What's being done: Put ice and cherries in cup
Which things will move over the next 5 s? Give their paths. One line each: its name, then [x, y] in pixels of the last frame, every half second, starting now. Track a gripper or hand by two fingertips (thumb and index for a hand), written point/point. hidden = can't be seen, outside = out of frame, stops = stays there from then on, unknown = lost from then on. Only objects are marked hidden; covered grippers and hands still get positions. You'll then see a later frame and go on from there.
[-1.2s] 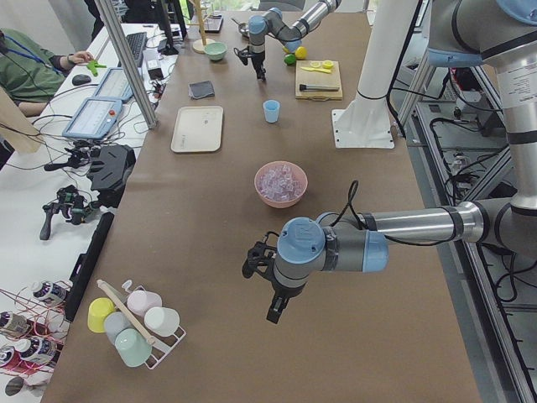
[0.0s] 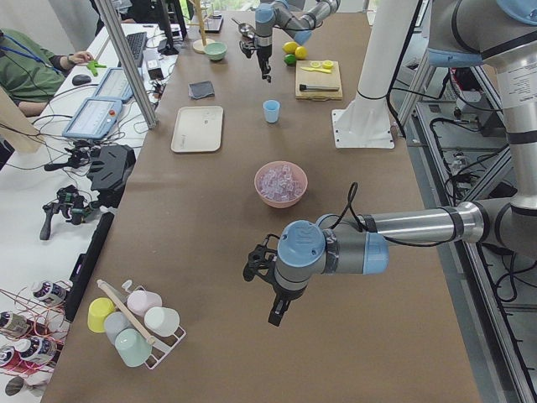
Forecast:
small dark cherry: [269, 81] [279, 93] [280, 99] [276, 101] [273, 102] hidden hidden hidden hidden hidden hidden
robot's left gripper: [277, 317]/[290, 287] [276, 317]/[290, 287] [277, 317]/[290, 288] [278, 319]/[291, 289] [278, 319]/[291, 289] [278, 319]/[291, 289] [279, 320]/[292, 290] [282, 312]/[292, 281] [279, 282]/[283, 252] stops
robot's right gripper: [265, 81]/[265, 80] [275, 94]/[275, 93] [274, 101]/[273, 100] [268, 101]/[268, 101] [268, 101]/[268, 100] [270, 104]/[268, 97] [268, 97]/[266, 86] [257, 71]/[256, 60] [258, 41]/[257, 30] [268, 11]/[265, 1] [283, 1]/outside

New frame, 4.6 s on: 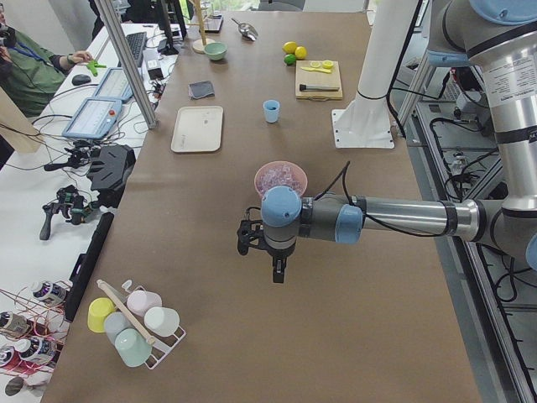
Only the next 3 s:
human hand on the left: [6, 50]/[11, 60] [5, 52]/[9, 62] [4, 54]/[8, 64] [13, 52]/[17, 58] [32, 46]/[39, 43] [58, 54]/[65, 51] [84, 64]/[93, 62]
robot's right gripper: [271, 7]/outside [284, 2]/outside [285, 7]/outside stops

